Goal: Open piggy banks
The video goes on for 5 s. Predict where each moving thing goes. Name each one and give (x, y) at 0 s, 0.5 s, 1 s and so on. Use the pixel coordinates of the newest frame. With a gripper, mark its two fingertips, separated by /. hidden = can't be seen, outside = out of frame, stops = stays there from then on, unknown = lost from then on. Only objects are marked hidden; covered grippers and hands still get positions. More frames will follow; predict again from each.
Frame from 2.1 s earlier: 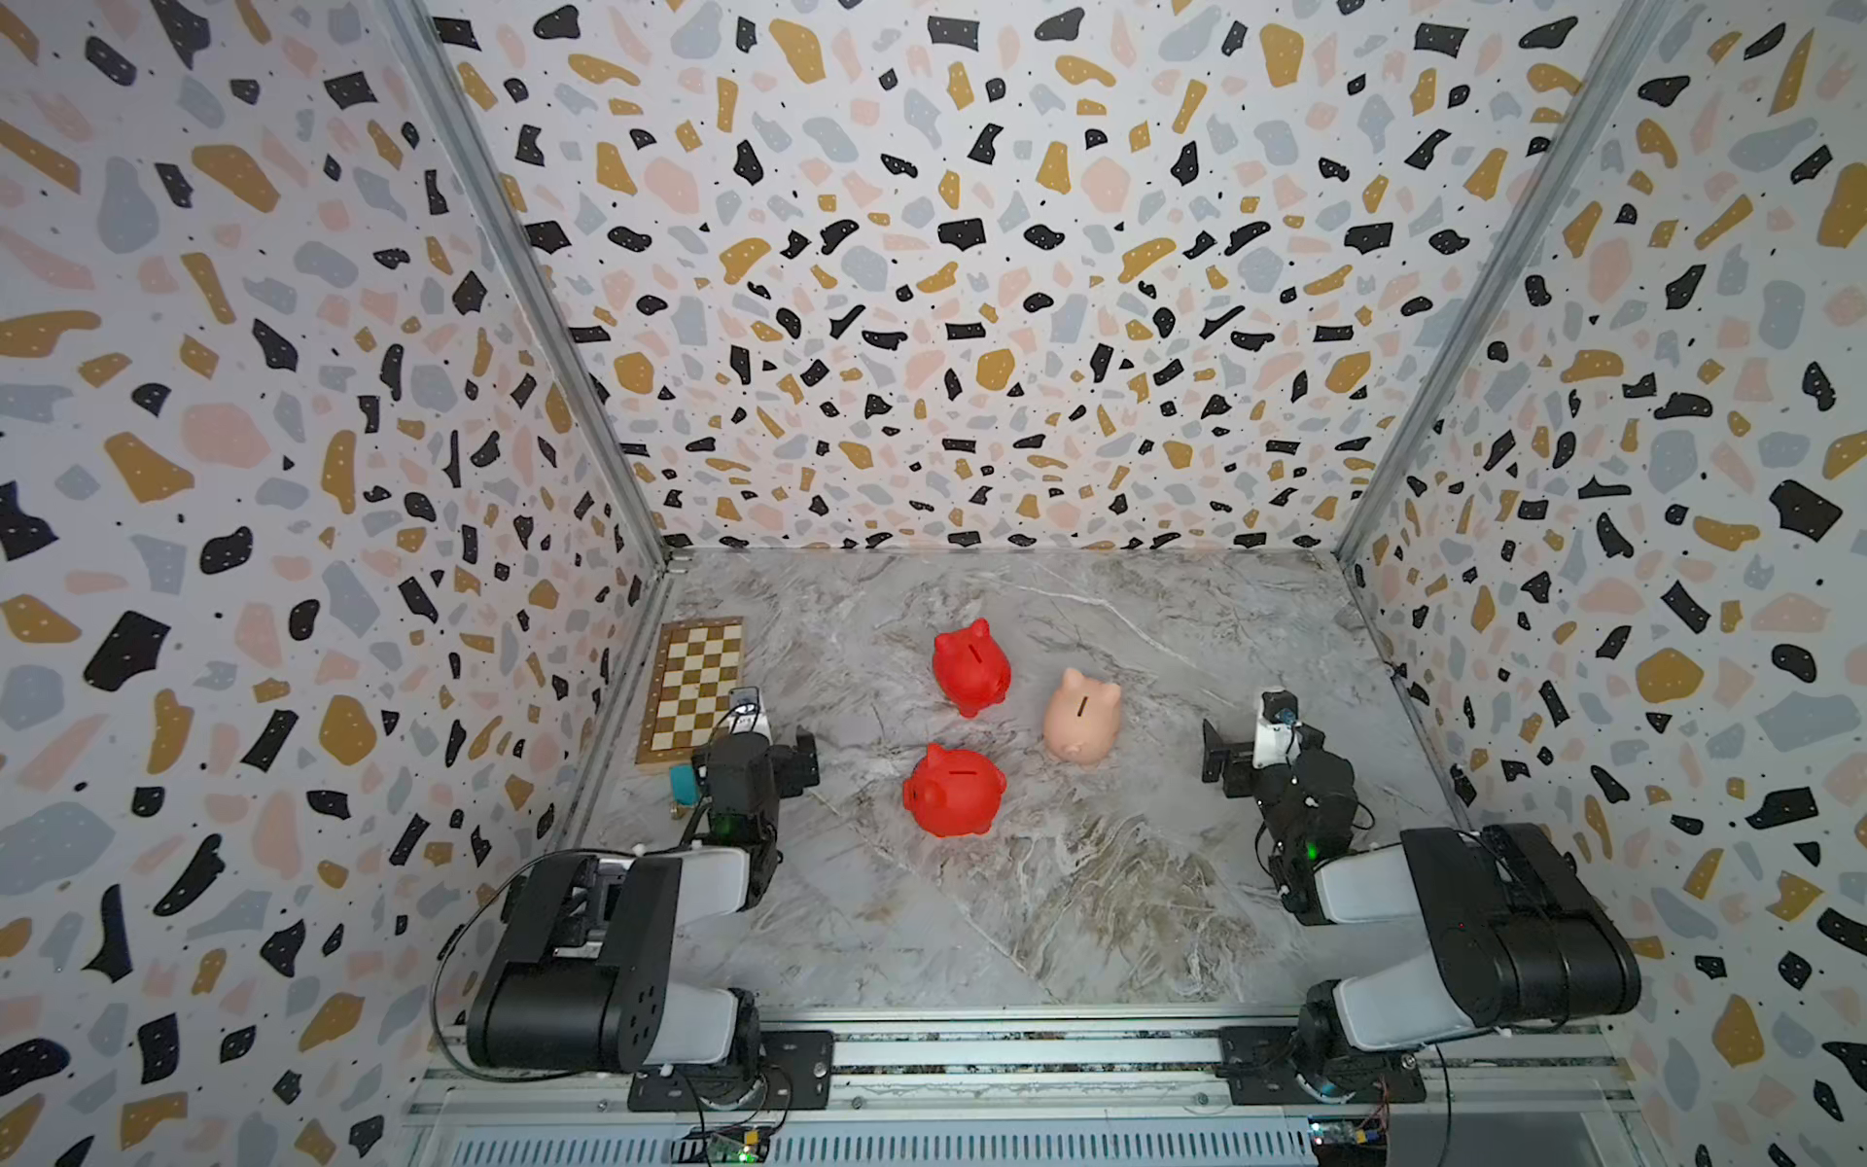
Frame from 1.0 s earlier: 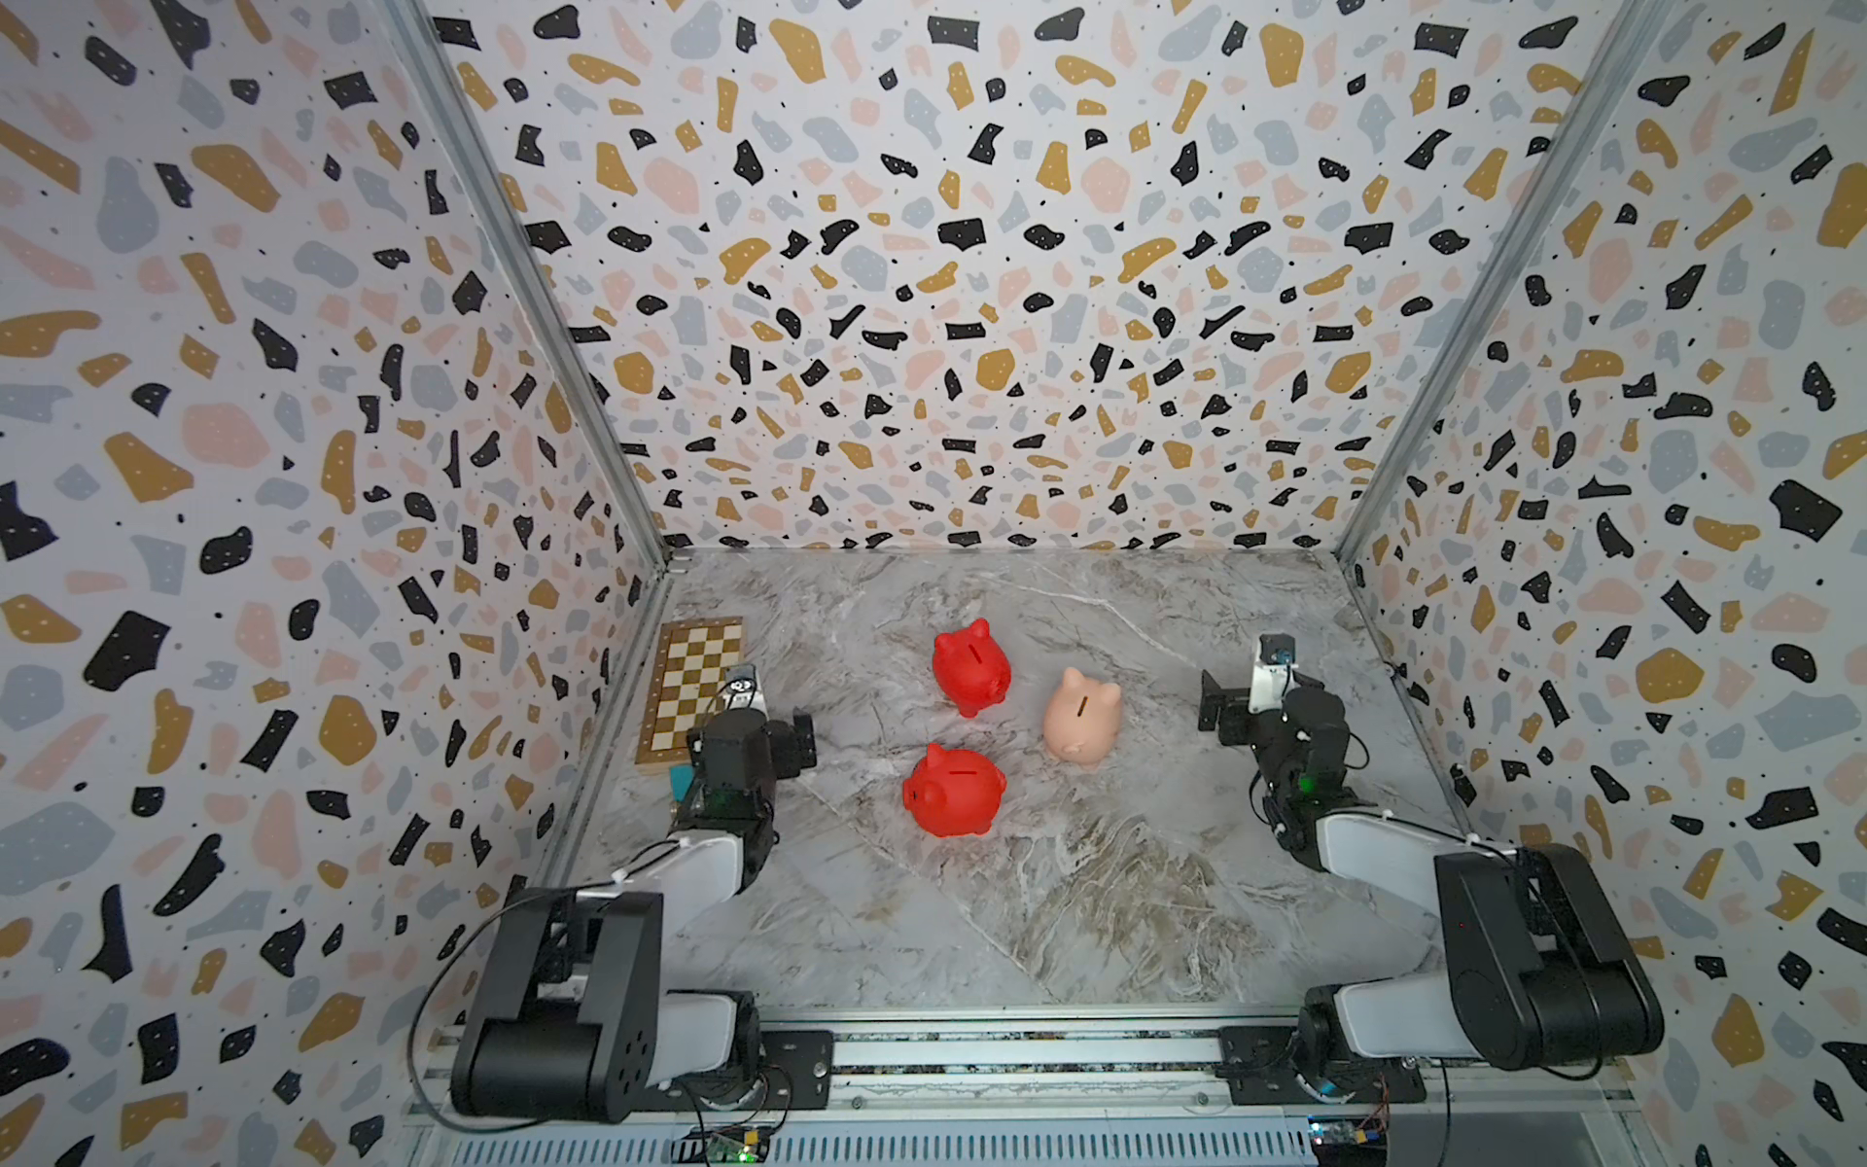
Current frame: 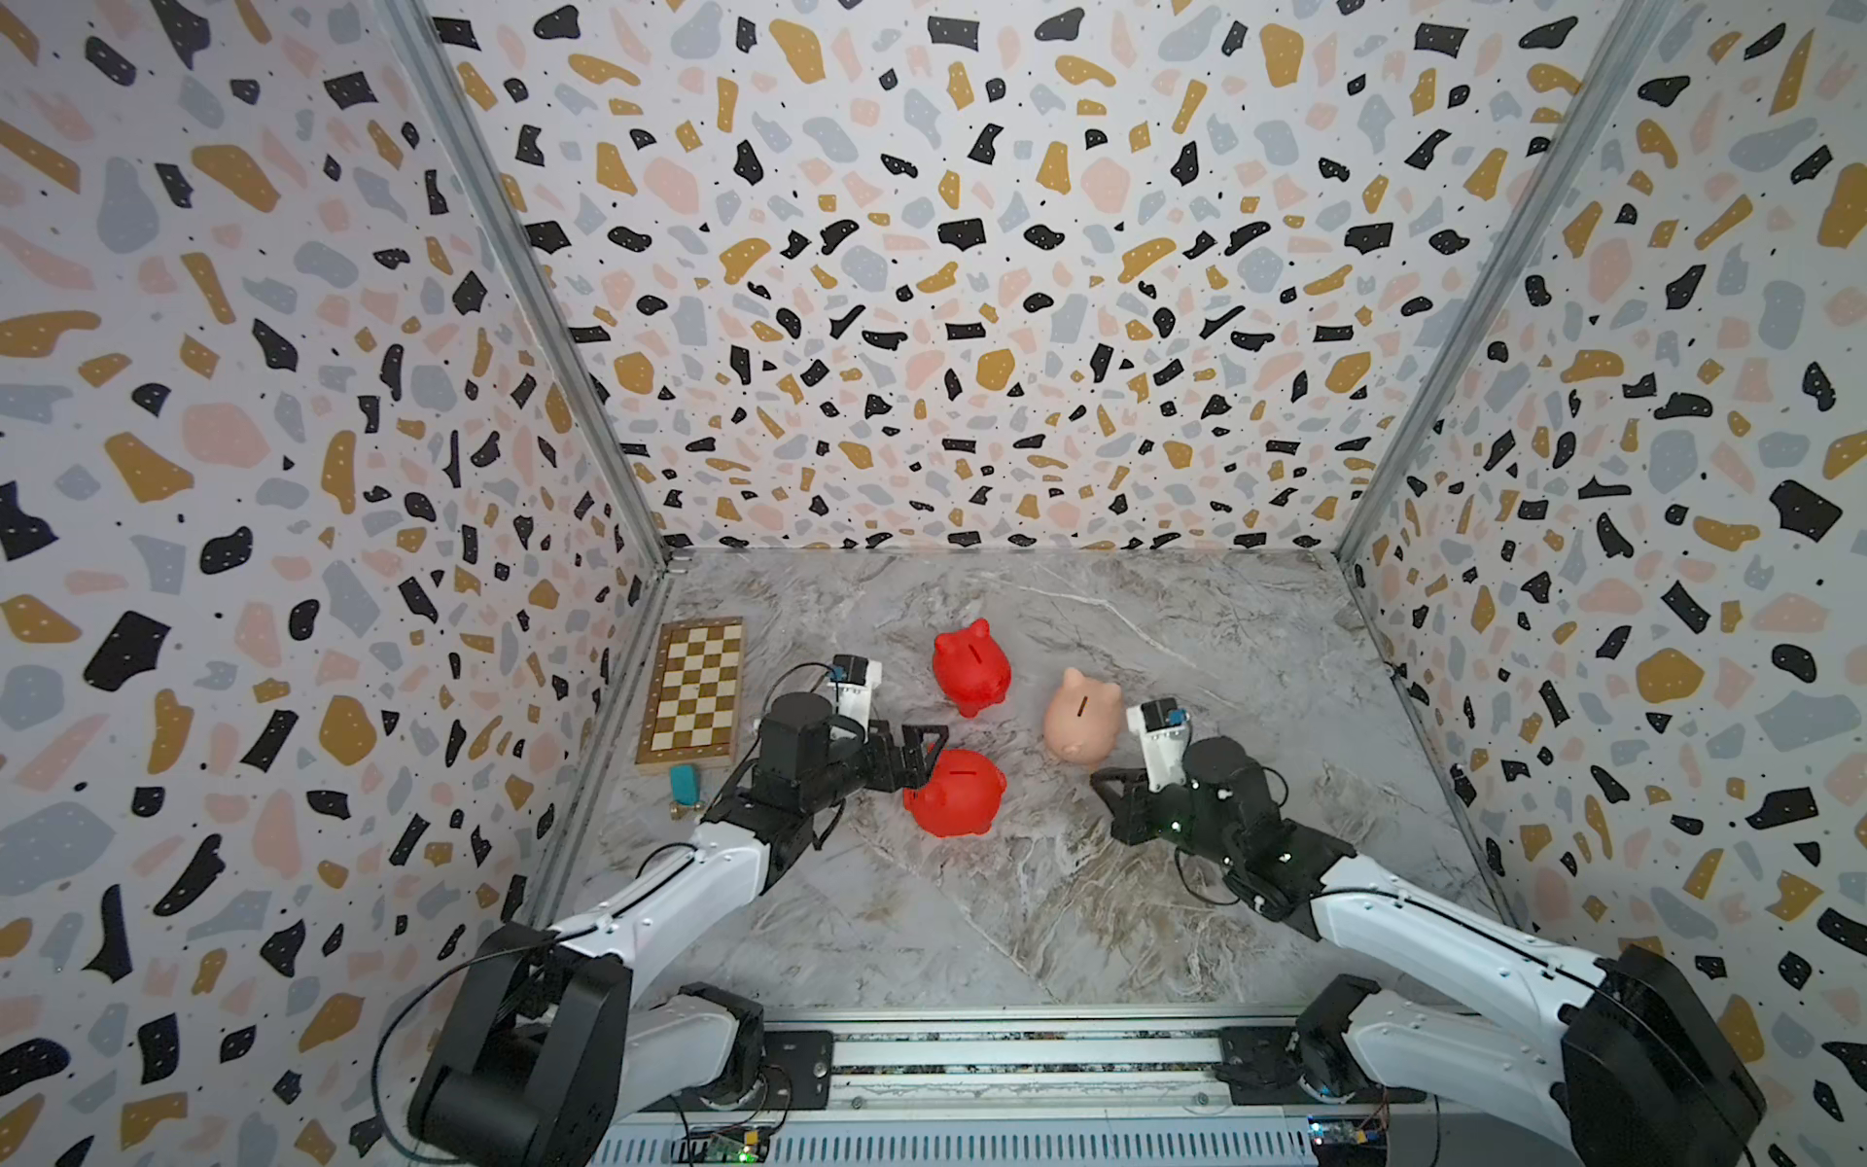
red piggy bank: (954, 791) (959, 794) (977, 807) (978, 802) (980, 802) (980, 796) (983, 787) (990, 786) (996, 785) (988, 782) (975, 778)
robot's left gripper: (889, 725)/(945, 731) (921, 748)/(970, 761) (938, 782)/(981, 792) (921, 792)/(972, 802) (934, 765)/(987, 768) (946, 761)/(982, 756) (916, 759)/(949, 752) (860, 776)/(916, 762) (859, 782)/(920, 769) (908, 769)/(975, 758) (937, 764)/(991, 750)
robot's right gripper: (1094, 779)/(1094, 779) (1030, 837)/(1030, 837) (1018, 835)/(1018, 835) (1037, 789)/(1037, 789) (1056, 824)/(1070, 821) (1062, 818)/(1078, 815) (1065, 821)/(1079, 818) (1062, 826)/(1078, 823) (1058, 818)/(1073, 815) (1059, 814)/(1075, 811) (1074, 815)/(1090, 812)

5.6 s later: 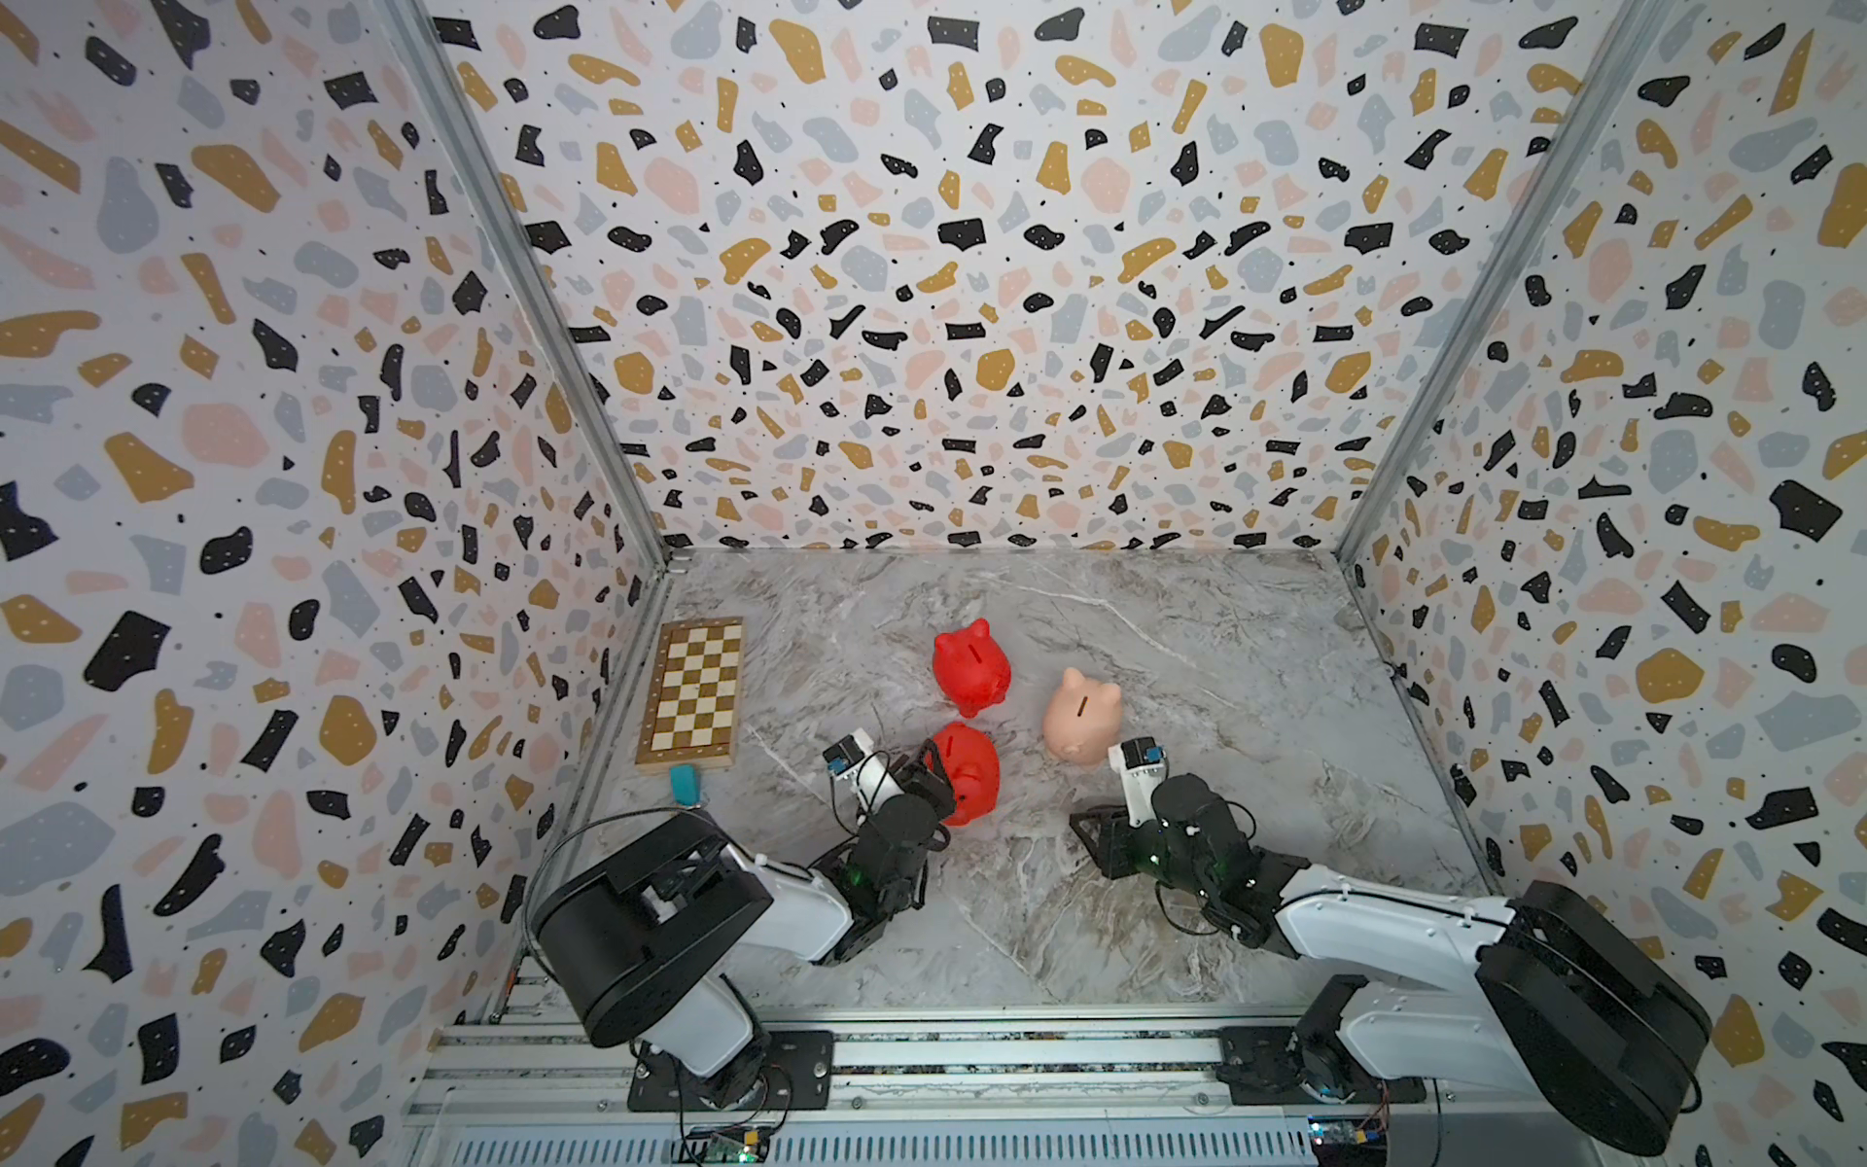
robot's left gripper: (904, 757)/(927, 743) (848, 776)/(885, 754) (821, 792)/(884, 759) (860, 773)/(922, 748) (898, 756)/(960, 740) (919, 737)/(987, 741) (925, 737)/(992, 757) (923, 739)/(987, 775) stops
robot's right gripper: (1072, 820)/(1087, 817) (1069, 823)/(1084, 820) (1057, 829)/(1083, 823) (1050, 827)/(1082, 817) (1052, 826)/(1084, 816) (1051, 823)/(1091, 811) (1050, 827)/(1093, 814) (1050, 827)/(1093, 815) (1050, 828)/(1093, 815) (1051, 828)/(1094, 815) (1044, 848)/(1088, 831)

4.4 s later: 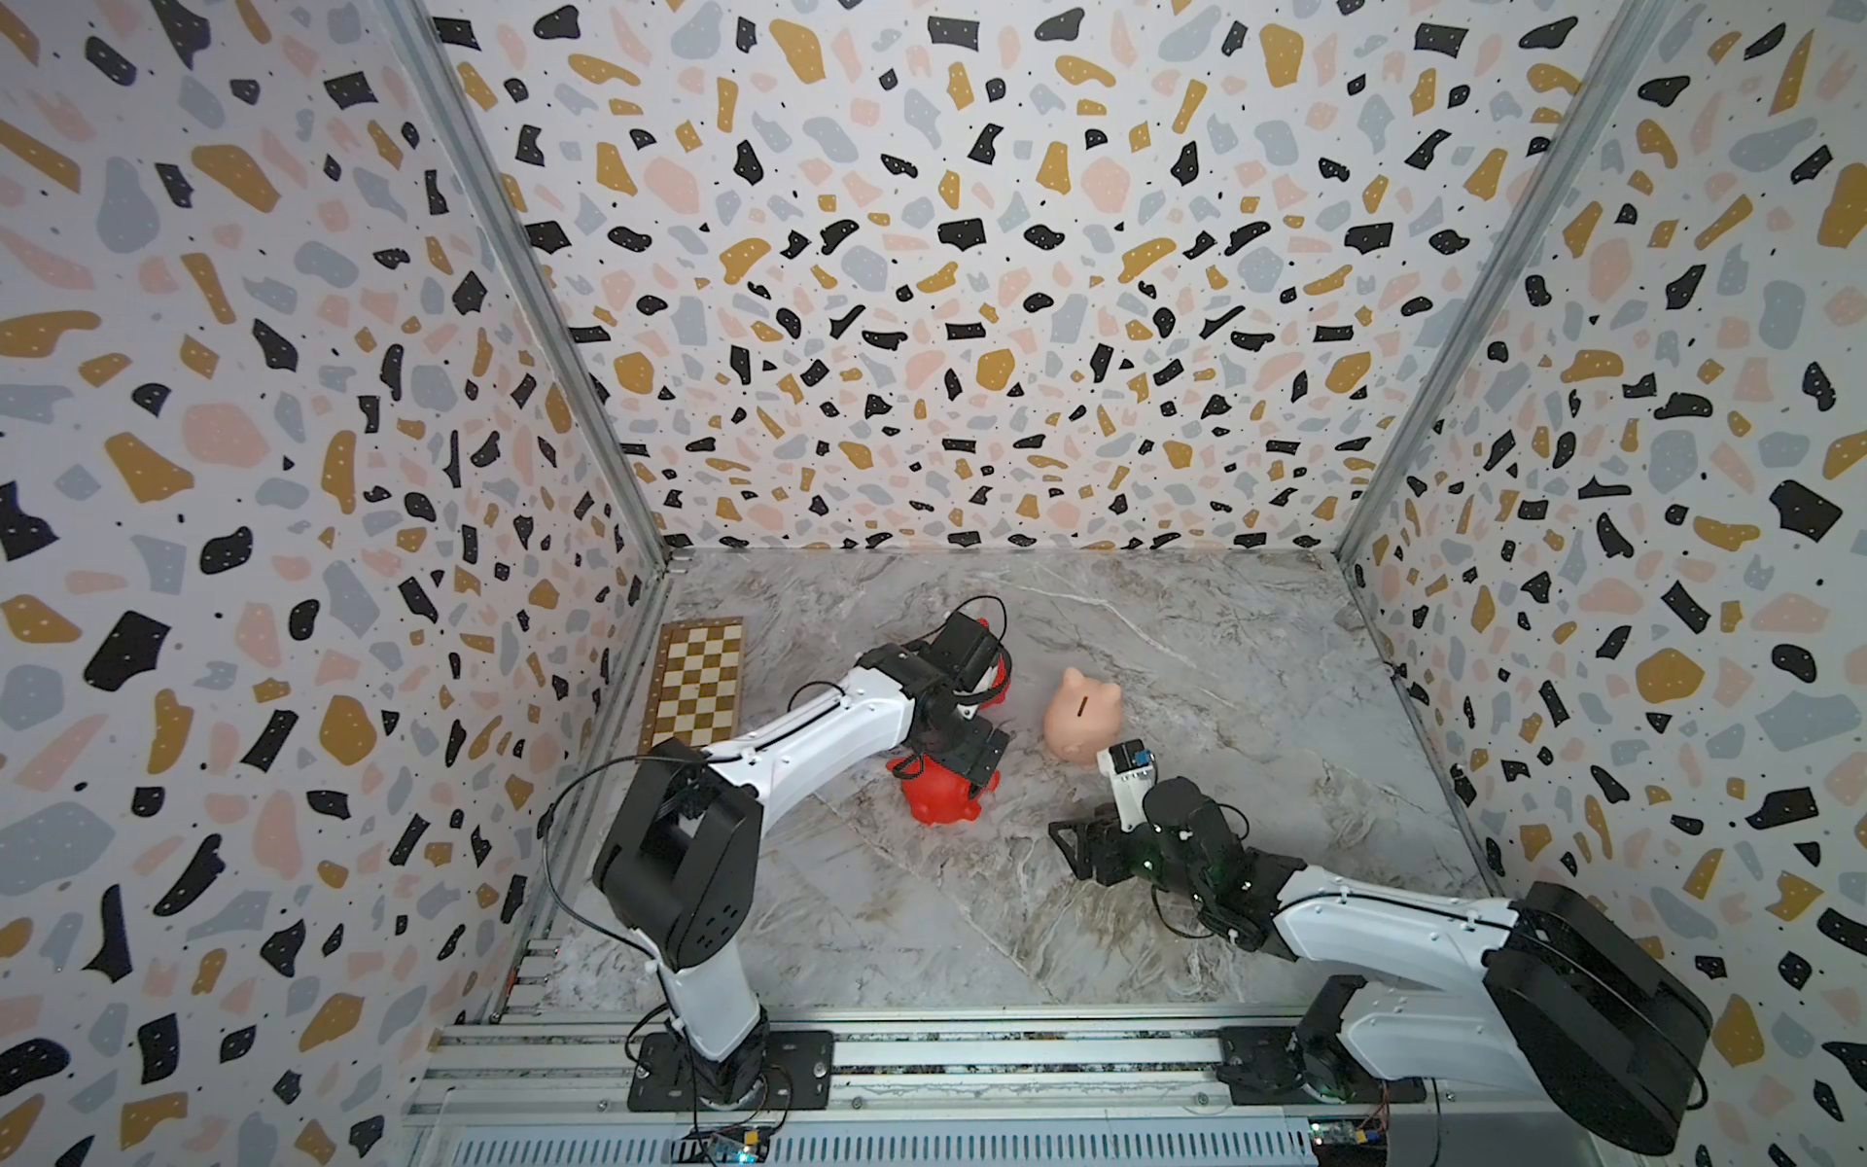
red piggy bank: (942, 779) (942, 776) (942, 776) (942, 780) (942, 786) (942, 793) (942, 803) (942, 810) stops
robot's left gripper: (922, 731)/(987, 764) (914, 738)/(978, 765) (918, 747)/(981, 769) (922, 742)/(986, 763) (927, 740)/(981, 758) (927, 750)/(982, 765) (924, 755)/(985, 770) (917, 775)/(977, 788) stops
robot's right gripper: (1051, 828)/(1094, 815) (1045, 842)/(1089, 826) (1041, 847)/(1083, 829) (1039, 845)/(1081, 827) (1039, 840)/(1071, 826) (1013, 797)/(1030, 792) (1009, 810)/(1026, 805) (1007, 813)/(1018, 811) (989, 816)/(996, 817) (981, 815)/(987, 817) (974, 803)/(979, 805)

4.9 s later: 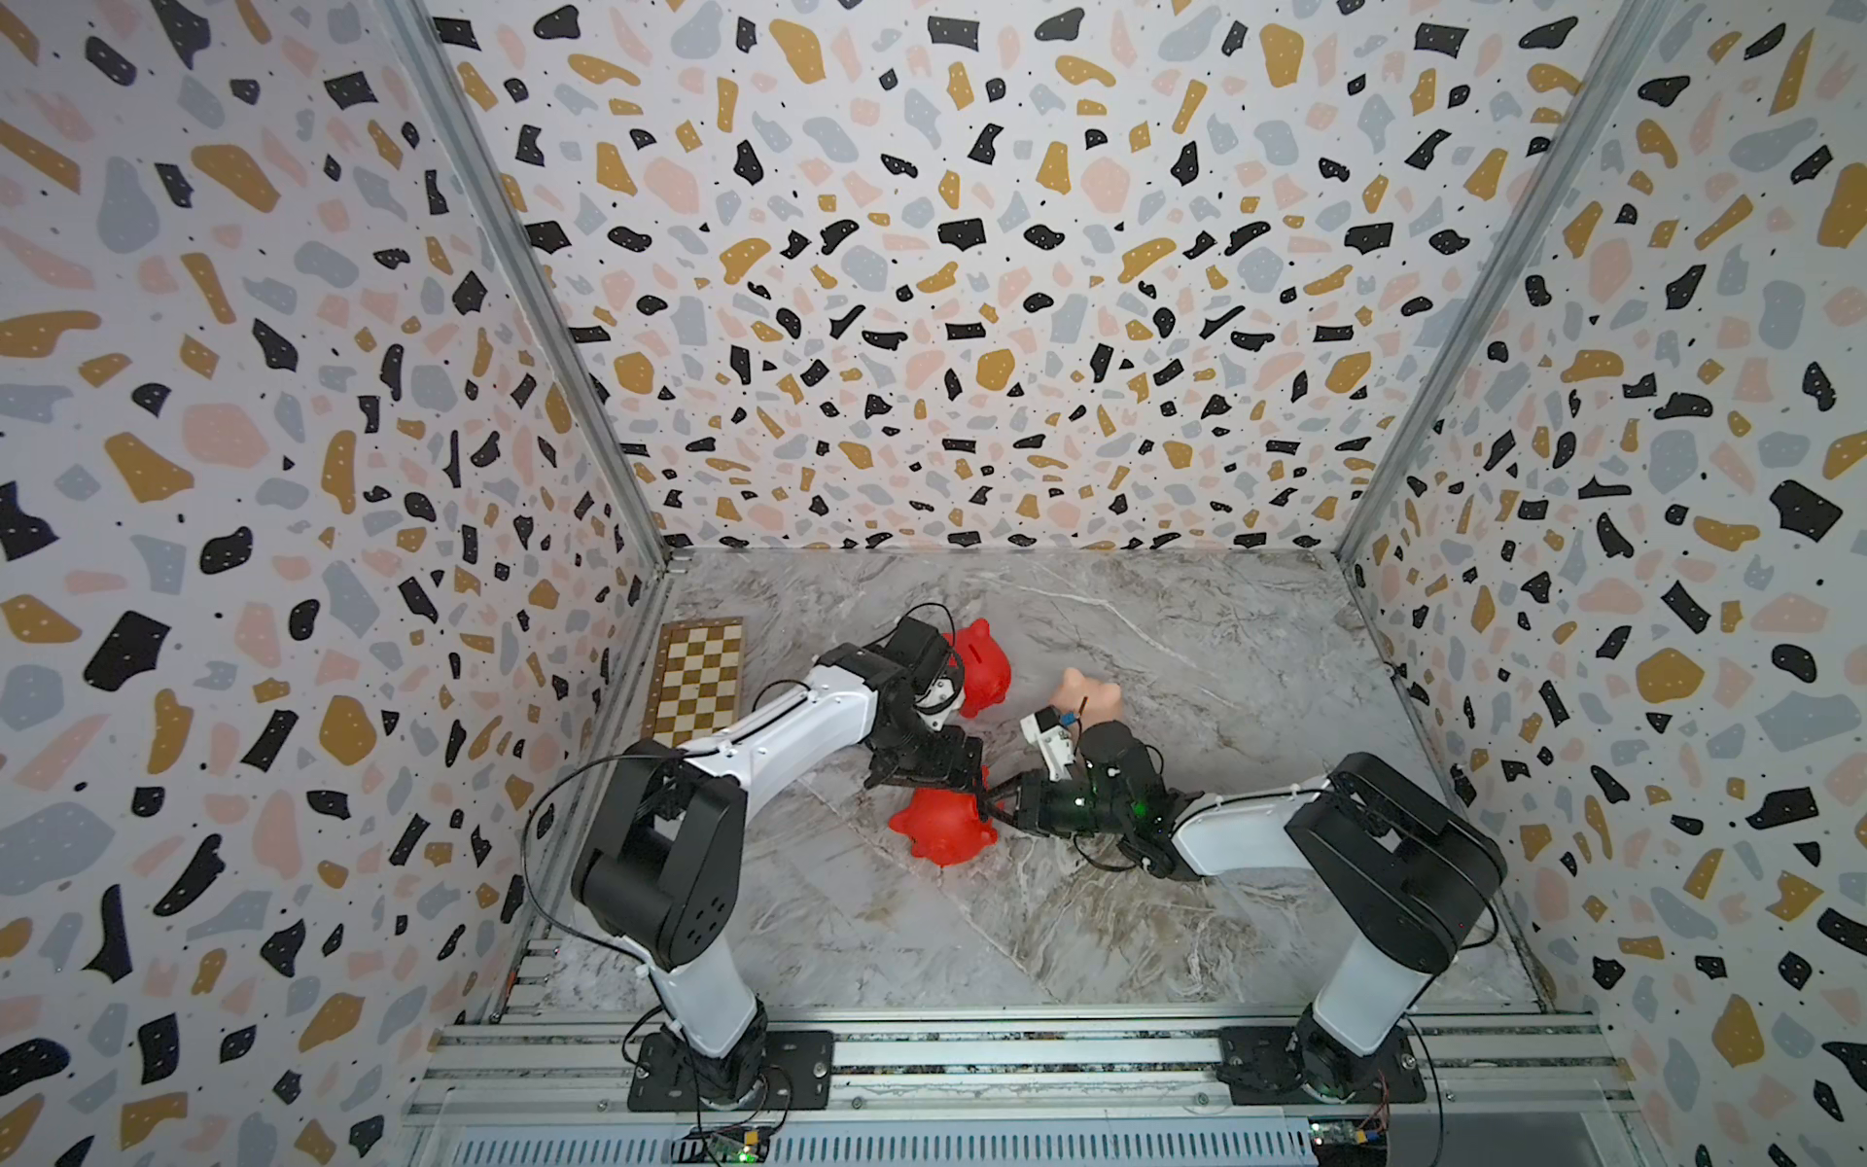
red piggy bank: (942, 823) (942, 823) (940, 829) (928, 843) (921, 852) (922, 849) (911, 840) (890, 831) (891, 837) (883, 824) (849, 796)
robot's left gripper: (922, 783)/(981, 790) (921, 783)/(981, 789) (924, 785)/(983, 794) (931, 790)/(990, 799) (927, 782)/(992, 792) (898, 745)/(968, 753) (887, 777)/(957, 782) (886, 744)/(957, 746) (927, 788)/(998, 794) (949, 847)/(1020, 856) (907, 814)/(979, 817)
robot's right gripper: (974, 803)/(980, 806) (976, 803)/(976, 803) (976, 810)/(976, 810) (961, 840)/(961, 839) (954, 839)/(954, 838) (960, 839)/(961, 838) (970, 824)/(970, 824) (1060, 767)/(1060, 767) (1166, 782)/(1167, 782) (1162, 762)/(1212, 770) (1156, 750)/(1219, 761)

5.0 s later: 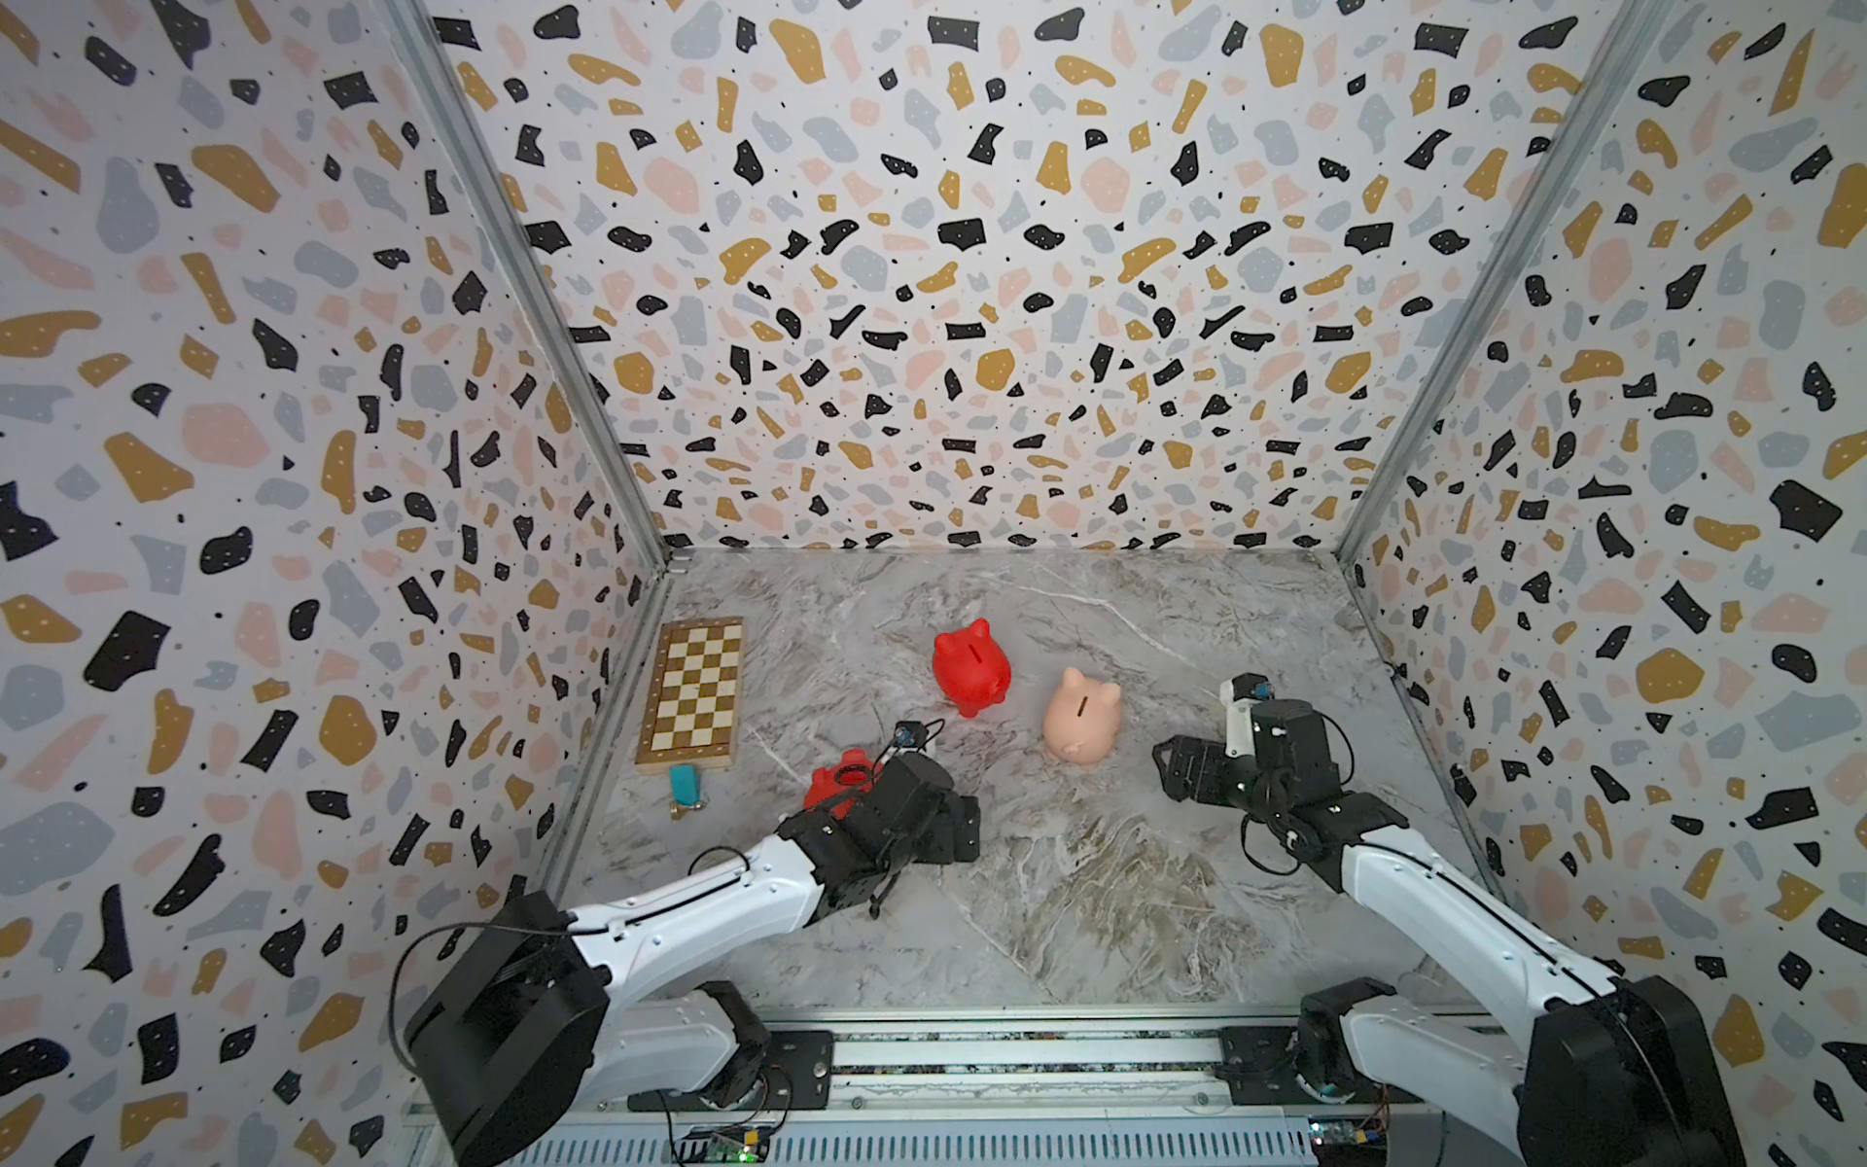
red piggy bank: (846, 794) (769, 773) (779, 793) (785, 785) hidden (786, 781) stops
red piggy bank: (971, 665) (971, 665) (971, 665) (975, 668) (981, 677) (989, 725) (1017, 788) (1018, 798) stops
robot's left gripper: (901, 809)/(974, 811) (862, 763)/(933, 764) (914, 668)/(984, 668) (943, 618)/(1009, 619) (960, 631)/(1022, 641) (957, 689)/(1017, 704) (989, 744)/(1057, 757) (935, 753)/(1007, 751) (973, 759)/(1038, 747) (990, 752)/(1054, 742) (987, 756)/(1037, 754)
robot's right gripper: (1154, 751)/(1217, 761) (1147, 760)/(1206, 769) (1140, 757)/(1197, 763) (1129, 765)/(1182, 769) (1129, 770)/(1182, 774) (1117, 773)/(1170, 775) (1080, 811)/(1120, 804) (1084, 786)/(1123, 781) (1051, 794)/(1091, 784) (1052, 816)/(1095, 806) (1061, 816)/(1104, 805)

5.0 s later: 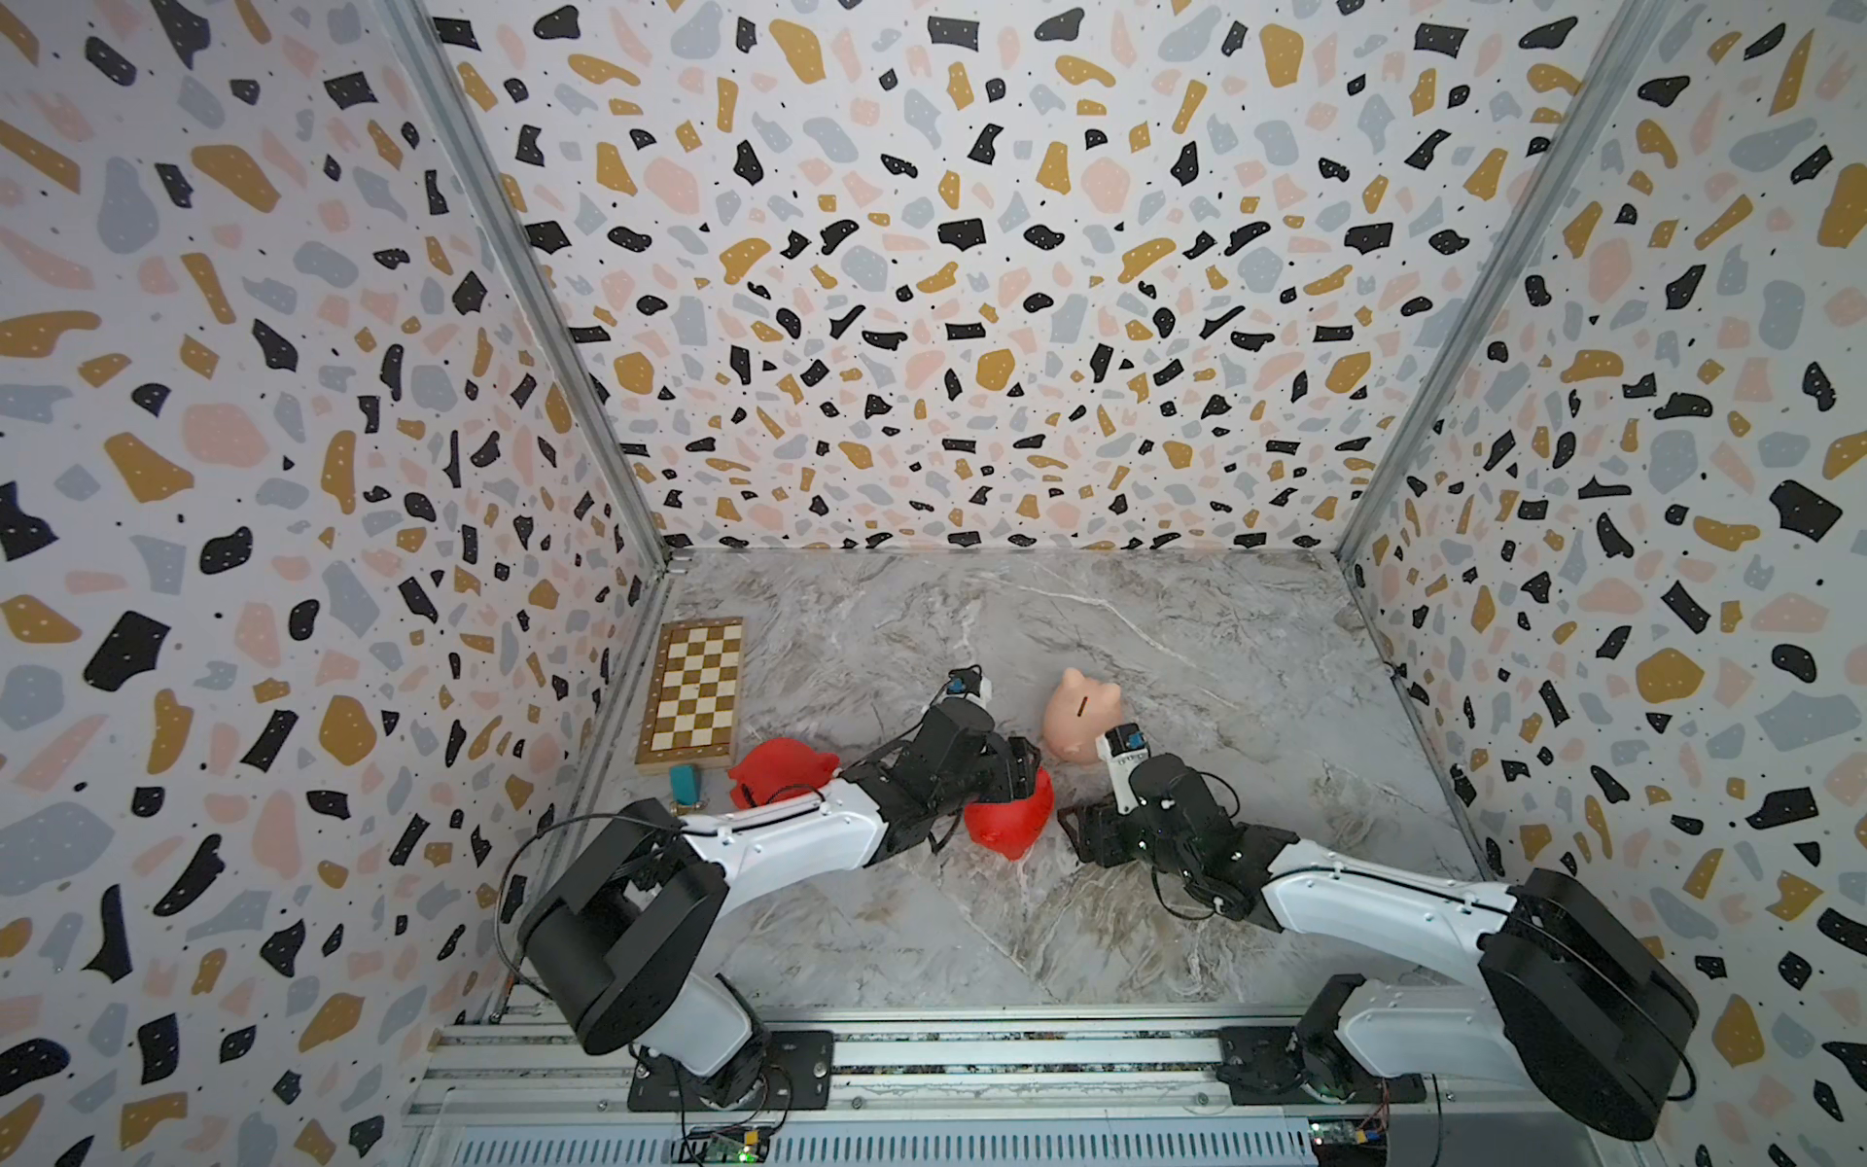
robot's left gripper: (987, 757)/(1038, 754) (994, 746)/(1021, 743) (975, 731)/(998, 727) (943, 783)/(968, 777) (931, 784)/(962, 777) (925, 768)/(977, 756) (907, 765)/(969, 750) (909, 815)/(973, 788) (947, 798)/(1020, 797) (958, 792)/(1032, 807) (968, 791)/(1040, 807)

